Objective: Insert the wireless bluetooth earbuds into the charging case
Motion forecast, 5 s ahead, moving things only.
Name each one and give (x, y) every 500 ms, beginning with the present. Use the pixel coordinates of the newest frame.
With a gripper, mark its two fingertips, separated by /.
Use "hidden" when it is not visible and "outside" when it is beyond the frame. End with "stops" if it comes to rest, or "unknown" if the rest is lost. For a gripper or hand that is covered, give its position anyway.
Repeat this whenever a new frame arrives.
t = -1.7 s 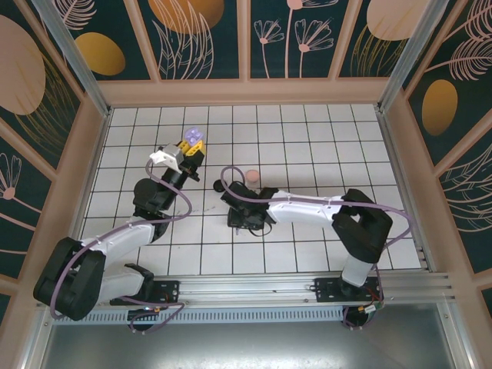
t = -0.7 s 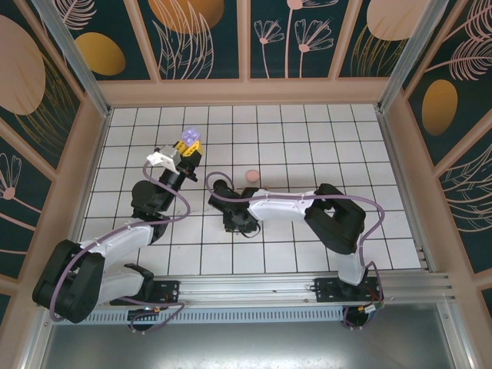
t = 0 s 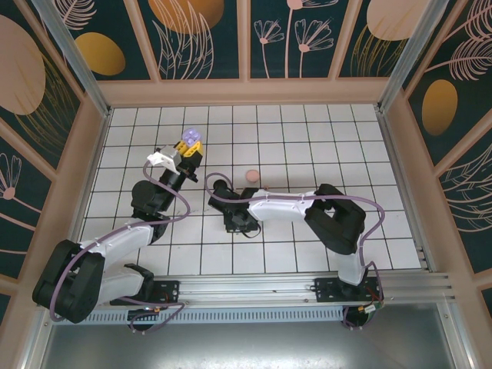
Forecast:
purple charging case: (191, 138) (201, 143) (211, 149) (214, 150) (218, 151) (221, 151) (221, 151) (221, 151) hidden (226, 153) (223, 153)
robot's left gripper: (194, 140)/(198, 142) (203, 142)/(206, 145) (214, 151)/(217, 155) (223, 155)/(226, 159) (224, 155)/(227, 159) (224, 154)/(227, 158) (225, 154)/(227, 158) (225, 155)/(228, 159) (226, 154)/(229, 158) (229, 156)/(231, 160) (232, 155)/(234, 159)
robot's right gripper: (237, 226)/(241, 226) (240, 192)/(244, 193) (240, 144)/(245, 145) (229, 139)/(234, 139) (227, 140)/(231, 140) (227, 144)/(232, 144) (226, 147)/(230, 146) (222, 149)/(233, 147) (230, 130)/(247, 129) (222, 130)/(226, 130) (251, 155)/(253, 155)

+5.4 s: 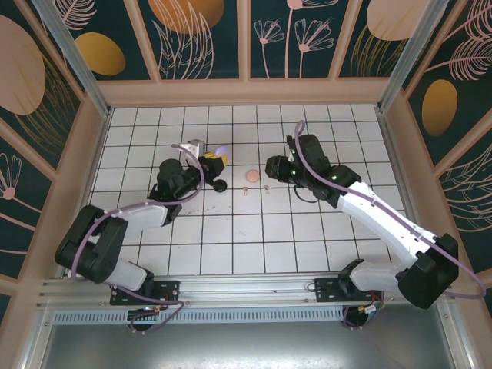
purple charging case: (221, 153) (223, 160) hidden (221, 165) (221, 165) (221, 165) (221, 165) (221, 165) hidden hidden hidden
pink charging case: (252, 176) (252, 176) (252, 176) (252, 176) (252, 176) (252, 176) (252, 176) (251, 174) (248, 163) (244, 151) (241, 142)
robot's left gripper: (221, 154)/(224, 156) (224, 162)/(227, 162) (221, 167)/(228, 165) (200, 155)/(214, 152) (180, 124)/(203, 121) (156, 123)/(182, 115) (150, 124)/(176, 117) (158, 132)/(180, 123) (192, 150)/(209, 148) (218, 152)/(227, 153) (230, 147)/(237, 148)
robot's right gripper: (269, 165)/(280, 167) (267, 171)/(279, 173) (263, 171)/(281, 174) (253, 170)/(273, 169) (246, 171)/(265, 168) (246, 175)/(263, 172) (245, 177)/(259, 173) (246, 176)/(257, 173) (245, 146)/(256, 148) (244, 135)/(252, 143) (238, 134)/(246, 143)

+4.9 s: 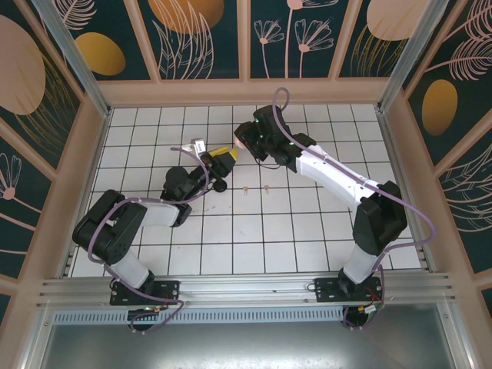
pink charging case: (241, 142) (241, 141) (241, 141) (241, 141) (241, 142) (242, 143) (247, 150) (250, 154) stops
robot's left gripper: (228, 149)/(235, 150) (233, 142)/(239, 143) (236, 142)/(241, 143) (238, 142)/(240, 142) (239, 141)/(241, 142) (241, 143)/(243, 144) (246, 151)/(247, 153) (248, 155)/(249, 157) stops
robot's right gripper: (239, 134)/(247, 142) (238, 135)/(245, 143) (237, 135)/(245, 144) (237, 134)/(245, 143) (235, 131)/(246, 145) (272, 126)/(285, 140) (265, 156)/(279, 156) (252, 158)/(264, 155) (261, 152)/(272, 151) (262, 154)/(270, 152) (259, 154)/(265, 153)

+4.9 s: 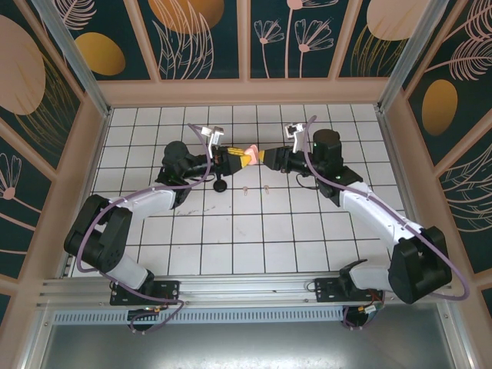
pink charging case: (251, 155) (251, 155) (252, 155) (253, 152) (254, 155) (255, 162) (253, 166) (249, 164) (248, 163) (241, 155) (212, 136)
robot's left gripper: (249, 155)/(249, 157) (249, 155)/(250, 158) (250, 155)/(250, 157) (250, 153)/(251, 156) (241, 139)/(249, 149) (243, 155)/(248, 165) (245, 162)/(248, 170) (245, 163)/(248, 171) (247, 165)/(248, 168) (244, 163)/(246, 165) (211, 138)/(215, 140)
robot's right gripper: (260, 153)/(265, 152) (257, 154)/(262, 154) (256, 155)/(259, 154) (258, 154)/(258, 154) (267, 154)/(267, 154) (268, 161)/(268, 161) (259, 163)/(259, 163) (256, 162)/(256, 162) (254, 161)/(254, 160) (255, 157)/(266, 151) (261, 167)/(273, 166)

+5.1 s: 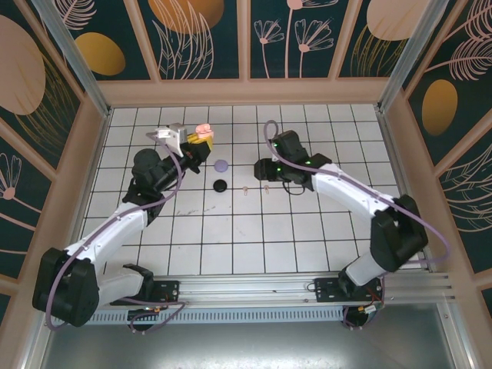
pink charging case: (204, 132) (199, 130) (198, 129) (198, 129) (198, 129) (200, 131) (208, 142) (224, 152) (231, 154) stops
robot's left gripper: (206, 136)/(210, 138) (200, 133)/(204, 134) (200, 133)/(204, 135) (200, 133)/(204, 135) (200, 133)/(204, 135) (200, 133)/(204, 135) (208, 142)/(212, 145) (228, 157)/(232, 162) (232, 153)/(236, 158) stops
robot's right gripper: (258, 171)/(269, 170) (246, 182)/(257, 182) (242, 185)/(251, 185) (242, 188)/(249, 188) (244, 188)/(249, 188) (245, 182)/(249, 182) (254, 147)/(258, 148) (249, 129)/(253, 128) (234, 143)/(239, 141) (230, 145)/(234, 143) (230, 145)/(234, 143)

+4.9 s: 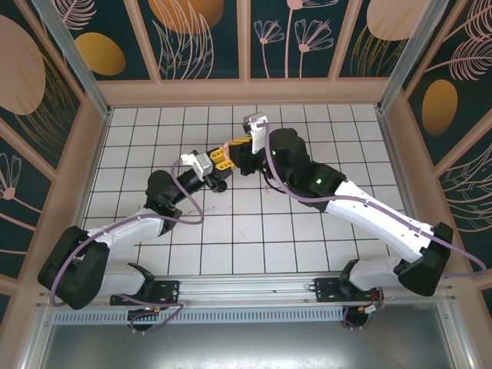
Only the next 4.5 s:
pink charging case: (231, 151) (231, 151) (233, 151) (234, 150) (234, 149) (230, 144) (216, 129) stops
pink earbud: hidden hidden hidden (231, 149) (231, 149) (227, 144) (213, 129) stops
robot's left gripper: (233, 152)/(236, 157) (234, 153)/(237, 158) (235, 153)/(238, 158) (236, 152)/(239, 157) (236, 150)/(239, 155) (235, 150)/(239, 155) (216, 132)/(221, 134) stops
robot's right gripper: (230, 145)/(234, 143) (230, 145)/(234, 143) (229, 152)/(233, 150) (231, 151)/(234, 149) (236, 145)/(239, 143) (240, 144)/(243, 142) (263, 169)/(265, 169) (260, 199)/(262, 198) (253, 203)/(259, 203) (251, 204)/(259, 203)

